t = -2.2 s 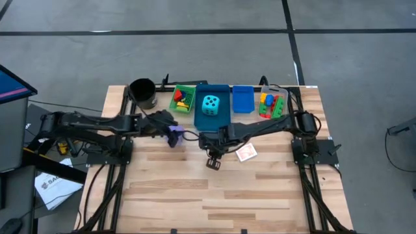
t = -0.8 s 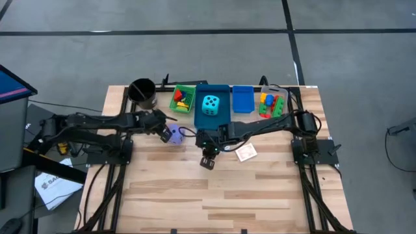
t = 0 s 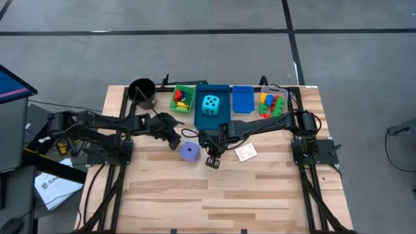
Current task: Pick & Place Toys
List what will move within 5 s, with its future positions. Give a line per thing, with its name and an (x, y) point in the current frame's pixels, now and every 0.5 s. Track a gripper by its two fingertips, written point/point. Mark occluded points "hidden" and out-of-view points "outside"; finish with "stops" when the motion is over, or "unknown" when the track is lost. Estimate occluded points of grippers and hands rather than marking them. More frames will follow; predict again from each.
robot's left gripper: (181, 138)/(181, 138) (182, 148)/(182, 148) (166, 150)/(166, 150) (168, 147)/(168, 147) (169, 145)/(169, 145) stops
robot's right gripper: (211, 155)/(211, 155) (213, 155)/(213, 155) (213, 161)/(213, 161) (213, 163)/(214, 162) (211, 162)/(213, 159) (202, 171)/(208, 161) (189, 164)/(193, 155) (188, 164)/(192, 154) (187, 152)/(191, 142) (189, 152)/(192, 142) (197, 152)/(198, 137)

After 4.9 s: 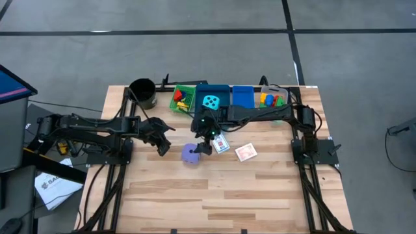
purple die: (191, 153) (191, 153) (194, 155) (197, 158) stops
robot's left gripper: (170, 144)/(170, 144) (171, 144)/(171, 144) (178, 148)/(178, 148) (191, 153)/(191, 153) (187, 145)/(187, 145) (184, 127)/(184, 127) (180, 117)/(180, 117) (179, 118)/(179, 118) stops
robot's right gripper: (194, 153)/(196, 139) (193, 151)/(193, 136) (190, 155)/(192, 139) (202, 157)/(204, 141) (201, 166)/(202, 149) (198, 167)/(202, 151) (198, 168)/(203, 152) (196, 168)/(202, 153) (196, 168)/(201, 153) (192, 167)/(197, 152) (191, 165)/(197, 150)

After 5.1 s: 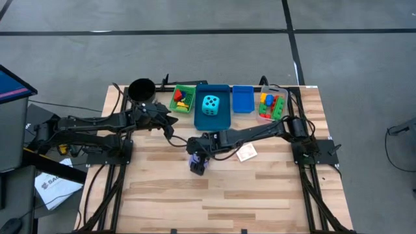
robot's right gripper: (191, 166)/(197, 150) (198, 166)/(203, 151) (201, 169)/(205, 154) (201, 171)/(205, 155) (200, 168)/(204, 153) (197, 161)/(201, 146) (195, 155)/(199, 141) (199, 152)/(203, 136) (200, 160)/(205, 144) (200, 160)/(206, 145) (201, 164)/(207, 149)

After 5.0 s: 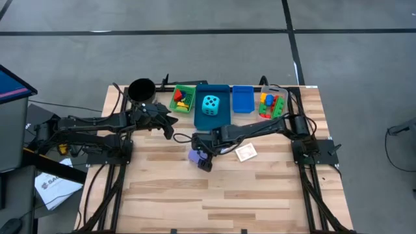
purple die: (198, 155) (198, 154) (198, 154) (198, 154) (198, 154) (191, 151) (198, 129) (203, 120) (209, 110) (207, 116) (203, 118)
robot's right gripper: (201, 164)/(207, 149) (201, 162)/(208, 147) (200, 160)/(208, 146) (199, 162)/(206, 148) (200, 161)/(206, 150) (195, 158)/(200, 146) (201, 137)/(206, 124) (211, 117)/(216, 105) (213, 115)/(217, 103) (215, 125)/(217, 113) (217, 115)/(221, 103)

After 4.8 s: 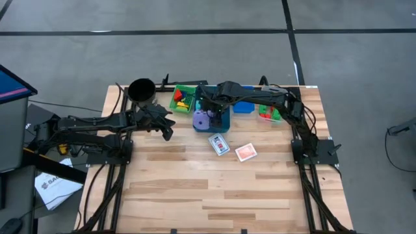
purple die: (202, 120) (205, 116) (208, 116) stops
turquoise die: (205, 104) hidden hidden hidden hidden (215, 100) stops
robot's left gripper: (175, 122)/(175, 122) (175, 122)/(175, 122) (176, 127)/(176, 127) (178, 128)/(179, 129) (190, 131)/(193, 137) (200, 139)/(202, 145) (203, 136)/(206, 141) (210, 137)/(213, 142) (206, 133)/(209, 136) stops
robot's right gripper: (214, 120)/(217, 108) (215, 118)/(218, 106) (204, 119)/(210, 106) (200, 141)/(207, 127) (214, 142)/(224, 130) (228, 147)/(239, 136) (237, 157)/(245, 147) (241, 153)/(248, 142) stops

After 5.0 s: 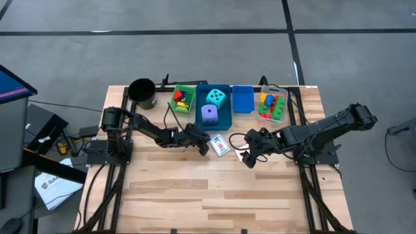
blue and white card box: (219, 145) (219, 145) (220, 145) (220, 147) (214, 138) (208, 131) (207, 130) (207, 125) (205, 126) (202, 133) (203, 133)
robot's left gripper: (207, 136)/(210, 139) (207, 135)/(210, 139) (210, 136)/(212, 139) (211, 140)/(211, 140) (211, 129)/(211, 129) (205, 120)/(205, 120) stops
robot's right gripper: (241, 154)/(248, 143) (240, 154)/(248, 143) (240, 154)/(247, 143) (241, 154)/(248, 143) (239, 154)/(245, 143) (224, 147)/(229, 135) (220, 142)/(224, 128) (217, 142)/(220, 127) (208, 146)/(210, 131) (207, 138)/(211, 123) (207, 142)/(209, 127)

